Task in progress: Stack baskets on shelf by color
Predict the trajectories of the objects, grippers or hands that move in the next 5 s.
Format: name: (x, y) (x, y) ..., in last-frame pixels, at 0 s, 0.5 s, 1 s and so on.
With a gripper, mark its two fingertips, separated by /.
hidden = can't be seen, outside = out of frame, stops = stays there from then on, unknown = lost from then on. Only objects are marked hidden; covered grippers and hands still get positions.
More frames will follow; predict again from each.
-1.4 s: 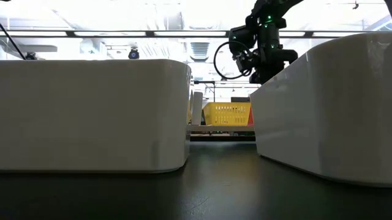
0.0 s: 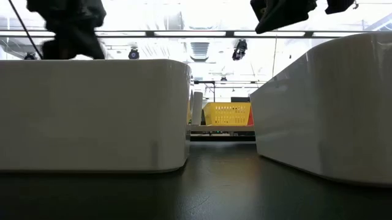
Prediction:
left gripper: (107, 70)/(98, 71) (93, 79)/(82, 79) (79, 88)/(65, 88) (73, 87)/(59, 87) (101, 49)/(94, 50) (112, 43)/(107, 44) (112, 58)/(105, 60) (112, 69)/(105, 71) (114, 76)/(107, 78) (116, 66)/(110, 68) (115, 23)/(111, 26)
right gripper: (255, 30)/(258, 34) (261, 28)/(264, 32) (266, 26)/(269, 30) (270, 25)/(273, 29) outside outside outside (41, 67)/(48, 71) (52, 78)/(59, 82) (85, 68)/(91, 72) (146, 25)/(150, 30)

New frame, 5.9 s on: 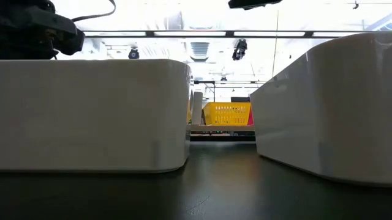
yellow slotted plastic basket: hidden hidden hidden hidden hidden (156, 20) (216, 25) (231, 54) (224, 81) (224, 85) (226, 87)
left gripper: (52, 89)/(34, 89) (46, 95)/(28, 95) (52, 113)/(37, 113) (50, 123)/(47, 123) outside outside (216, 9)/(213, 9) (234, 43)/(231, 44) (228, 74)/(225, 75) (228, 80)/(225, 81) (228, 80)/(225, 81)
right gripper: (228, 3)/(231, 8) (247, 6)/(249, 11) (249, 10)/(251, 15) (251, 15)/(253, 20) (266, 17)/(268, 21) (282, 20)/(285, 24) (304, 21)/(308, 25) (315, 5)/(319, 9) (315, 1)/(319, 5) stops

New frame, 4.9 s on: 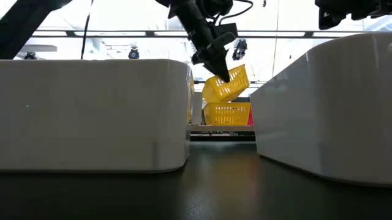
yellow slotted plastic basket: (226, 85) (226, 95) (227, 104) (227, 112) stops
glossy white plastic bin: (340, 111) (340, 111) (340, 111) (340, 111) (340, 111) (340, 111) (340, 111) (340, 111) (340, 111) (340, 111) (332, 87)
left gripper: (229, 81)/(226, 82) (226, 74)/(222, 76) (222, 66)/(218, 70) (219, 61)/(214, 65) outside outside outside outside outside outside outside
right gripper: (315, 1)/(319, 5) (314, 2)/(318, 6) (313, 3)/(317, 7) (305, 5)/(309, 9) (271, 13)/(274, 17) (236, 21)/(239, 24) (283, 54)/(303, 52) (304, 73)/(325, 73) outside outside outside

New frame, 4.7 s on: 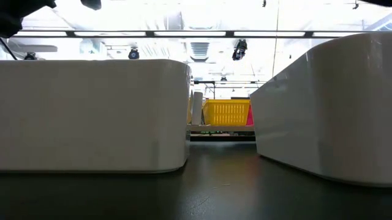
glossy white plastic bin: (340, 111) (327, 70) (314, 30) (240, 15) (203, 44) (184, 69) (180, 79) (179, 92) (178, 102) stops
right gripper: outside outside outside outside (200, 38)/(203, 41) (181, 64)/(184, 65) (178, 74)/(181, 76) (177, 77)/(181, 78) (183, 63)/(189, 65) (200, 45)/(203, 49) (209, 34)/(212, 39)

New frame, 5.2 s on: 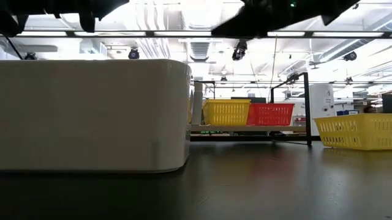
red slotted plastic basket: hidden hidden hidden hidden hidden (89, 73) (171, 31) (214, 57) (243, 103) (260, 131) (259, 131)
left gripper: (129, 1)/(125, 2) (103, 63)/(93, 65) (95, 101)/(81, 103) (87, 112)/(77, 114) (80, 112)/(75, 113) (86, 72)/(83, 72) outside outside outside (245, 66)/(242, 71) (175, 12)/(172, 17)
right gripper: (211, 31)/(213, 36) (229, 38)/(232, 42) (238, 46)/(241, 50) (241, 51)/(244, 54) (249, 57)/(252, 61) (275, 52)/(279, 56) (305, 32)/(308, 37) (311, 28)/(314, 33) (311, 28)/(314, 33) (297, 37)/(301, 42) (264, 61)/(268, 65)

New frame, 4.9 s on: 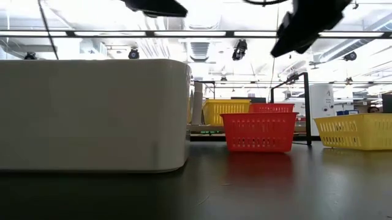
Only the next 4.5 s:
red slotted plastic basket: (259, 131) (259, 131) (260, 131) (262, 79) (263, 70) (269, 94) (272, 100) (273, 103) (273, 109) (273, 112)
left gripper: (187, 11)/(185, 16) (155, 5)/(152, 9) (146, 1)/(142, 4) (146, 0)/(143, 3) outside outside outside outside outside outside
right gripper: (271, 54)/(274, 57) (257, 96)/(263, 99) (254, 118)/(258, 120) (266, 63)/(269, 65) (268, 54)/(271, 55) (269, 83)/(272, 84) (273, 89)/(276, 91) (271, 90)/(276, 92) (271, 69)/(275, 71) (303, 68)/(308, 71)

